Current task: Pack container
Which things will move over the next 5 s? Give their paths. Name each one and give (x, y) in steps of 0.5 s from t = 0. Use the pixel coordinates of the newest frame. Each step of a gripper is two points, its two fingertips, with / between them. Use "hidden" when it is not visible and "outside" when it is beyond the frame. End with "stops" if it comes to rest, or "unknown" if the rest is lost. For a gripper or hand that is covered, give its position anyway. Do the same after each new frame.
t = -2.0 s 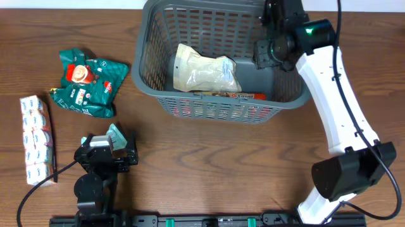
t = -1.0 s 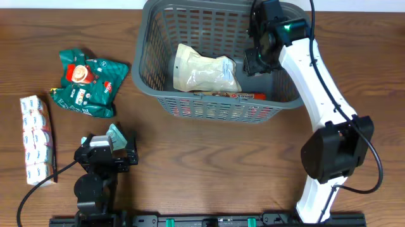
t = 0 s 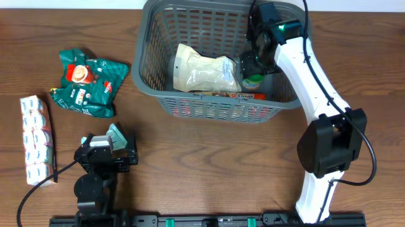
robot's left gripper: (94, 134)/(129, 133) (94, 134)/(129, 133) (94, 134)/(129, 133) (94, 134)/(129, 133) (94, 134)/(129, 133) (94, 134)/(129, 133) (87, 134)/(122, 130) (57, 110)/(100, 102) (53, 88)/(97, 88) (51, 89)/(90, 91) (59, 79)/(92, 86)
robot's right gripper: (245, 73)/(267, 70) (242, 74)/(271, 69) (267, 31)/(305, 31) (379, 43)/outside outside stops

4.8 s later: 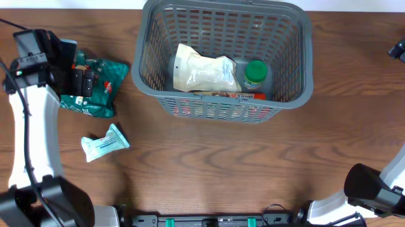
dark green coffee bag: (89, 84) (89, 84) (89, 84) (89, 84) (89, 83) (89, 82) (89, 81) (78, 47) (107, 27) (183, 33) (206, 38)
robot's left gripper: (52, 77)/(88, 83) (62, 80)/(94, 87) (55, 73)/(88, 80) (68, 80)/(97, 86) (80, 84)/(102, 88) (91, 82)/(93, 82) (89, 80)/(91, 80) (67, 44)/(70, 44) (98, 9)/(101, 10) (182, 19)/(184, 22) (203, 32)/(205, 34)

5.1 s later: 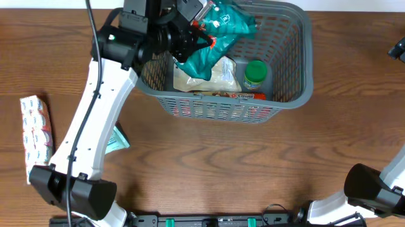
dark green coffee bag: (210, 39) (200, 47) (194, 54) (198, 61) (197, 65) (195, 69) stops
robot's left gripper: (201, 33)/(202, 35) (191, 41)/(193, 42) (188, 50)/(190, 51) (192, 59)/(194, 60) (178, 50)/(208, 59) (161, 27)/(195, 35) (69, 48)/(115, 45) (15, 107)/(55, 88) (14, 147)/(49, 127) (13, 154)/(46, 134) (21, 146)/(53, 132)

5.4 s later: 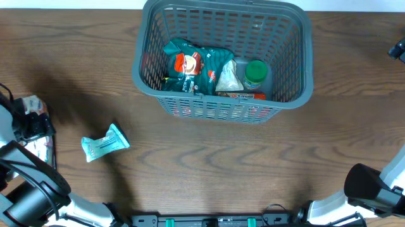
long white and orange tissue multipack: (38, 141) (38, 141) (39, 137) (37, 127) (87, 82) (138, 37) (189, 35) (226, 56) (223, 64) (219, 71) (225, 93)
robot's left gripper: (15, 145)/(48, 134) (19, 149)/(51, 138) (42, 145)/(44, 144) (40, 132)/(43, 130) (27, 38)/(31, 38) outside (207, 35)/(209, 39) (222, 61)/(223, 65) (216, 69)/(217, 72) (210, 64)/(217, 85) (207, 51)/(219, 83)

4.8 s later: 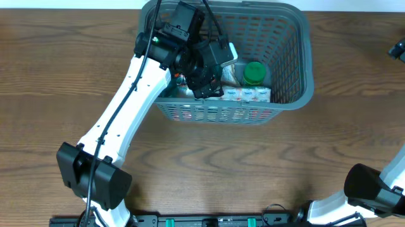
small light teal packet: hidden (105, 144) (105, 144) (105, 144) (105, 144) (105, 144) (105, 144) (105, 144) (105, 142) (104, 131) (101, 124)
robot's left gripper: (208, 58)/(219, 89) (166, 3)/(196, 36) (28, 92)/(78, 88) (57, 128)/(99, 123) (94, 149)/(128, 147) (96, 149)/(129, 150) (82, 159)/(114, 151) (90, 172)/(121, 162) (94, 171)/(123, 160) (98, 153)/(124, 142) (87, 148)/(112, 135)

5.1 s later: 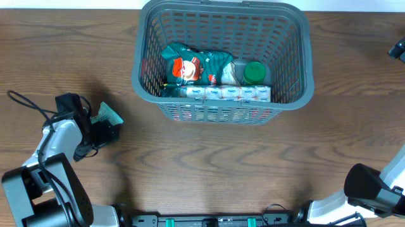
robot's left gripper: (88, 152)/(113, 138) (85, 155)/(113, 144) (66, 146)/(98, 136) (67, 141)/(100, 142) (86, 126)/(112, 142) (86, 124)/(110, 140) (76, 107)/(101, 126) (85, 112)/(104, 134) (93, 117)/(106, 141) (100, 121)/(112, 145) (101, 120)/(112, 144)

